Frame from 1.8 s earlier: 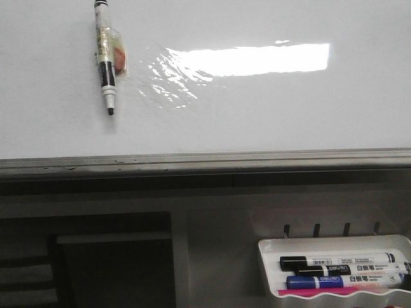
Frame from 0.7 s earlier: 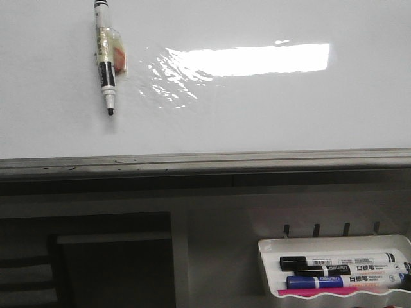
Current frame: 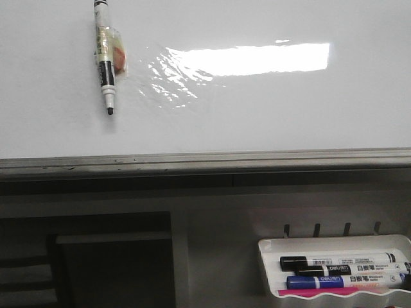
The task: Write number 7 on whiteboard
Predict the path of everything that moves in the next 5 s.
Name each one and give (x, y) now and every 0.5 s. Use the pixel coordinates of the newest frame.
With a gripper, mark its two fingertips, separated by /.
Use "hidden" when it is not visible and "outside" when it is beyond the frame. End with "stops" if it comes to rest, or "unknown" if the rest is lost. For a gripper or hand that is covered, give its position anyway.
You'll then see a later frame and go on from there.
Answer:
black marker with taped red magnet: (105, 55) (105, 55) (105, 55) (105, 55) (105, 55) (108, 36) (111, 18) (151, 26) (205, 37) (217, 40) (225, 33)
left gripper: outside outside outside outside (116, 62)/(103, 58) (117, 53)/(103, 47) (119, 44)/(103, 35) (146, 70)/(127, 56) (186, 97)/(165, 76) (195, 99)/(173, 78) (186, 57)/(166, 39)
right gripper: outside outside outside outside outside outside outside outside (305, 13)/(295, 0) (264, 26)/(252, 3) (268, 20)/(257, 1)

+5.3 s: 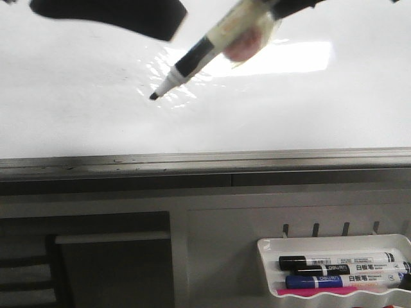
black marker with taped red magnet: (231, 28) (248, 14) (265, 1) (257, 25) (276, 27) (276, 73) (264, 77) (247, 38) (247, 40) (234, 31) (136, 6)
left gripper: (179, 26)/(161, 10) outside outside outside outside outside outside (221, 79)/(202, 66) (251, 96)/(223, 73) (233, 78)/(208, 59) (151, 30)/(126, 21)
right gripper: (275, 13)/(265, 0) outside outside (277, 18)/(273, 6) (295, 20)/(292, 9) (301, 64)/(297, 51) (297, 66)/(289, 49) (291, 22)/(277, 3) (293, 24)/(275, 4) (293, 22)/(276, 3) outside

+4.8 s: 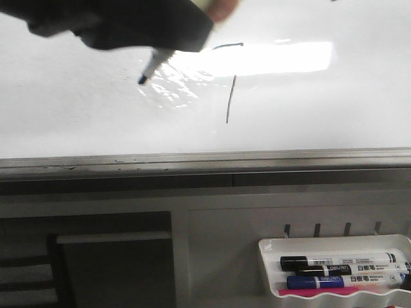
black marker with taped red magnet: (195, 9) (47, 1) (122, 36) (118, 35) stops
left gripper: (207, 38)/(180, 26) (67, 16)/(45, 13) (136, 63)/(117, 58) (133, 60)/(114, 56) (136, 58)/(110, 56) (146, 56)/(106, 59) outside outside outside outside outside

